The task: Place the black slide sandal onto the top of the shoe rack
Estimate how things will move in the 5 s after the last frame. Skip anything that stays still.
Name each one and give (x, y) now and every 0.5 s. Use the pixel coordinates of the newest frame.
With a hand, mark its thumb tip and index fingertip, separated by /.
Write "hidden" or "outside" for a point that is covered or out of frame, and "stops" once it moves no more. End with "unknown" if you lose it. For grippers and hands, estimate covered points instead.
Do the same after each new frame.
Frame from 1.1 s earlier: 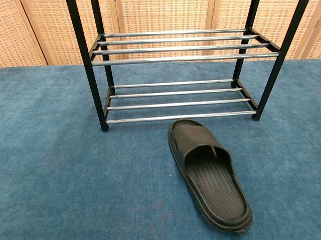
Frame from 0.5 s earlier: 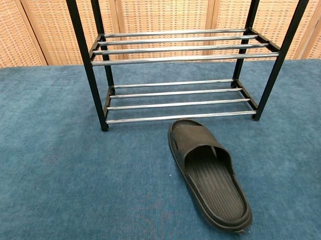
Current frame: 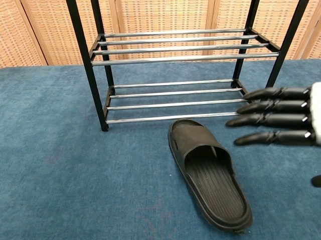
black slide sandal: (208, 175) (208, 175) (208, 175) (197, 176) (193, 177) (195, 178) (202, 181) (237, 165) (262, 134) (234, 58) (216, 33)
five-fingered robot hand: (312, 181)/(235, 143) (274, 197)/(204, 183) (255, 205)/(184, 192) (230, 207)/(158, 190) (221, 208)/(153, 195) (221, 209)/(167, 202) (231, 214)/(172, 205) (277, 200)/(205, 190) (310, 179)/(225, 162) (267, 90)/(201, 82) (242, 63)/(186, 56)

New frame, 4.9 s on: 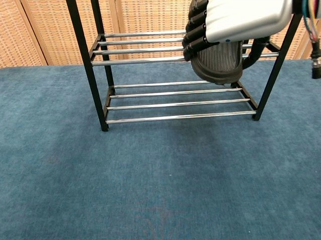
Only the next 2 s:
black slide sandal: (216, 34) (215, 26) (214, 32) stops
five-fingered robot hand: (242, 65)/(186, 58) (239, 50)/(187, 41) (242, 47)/(183, 33) (261, 60)/(196, 39) (307, 85)/(238, 41)

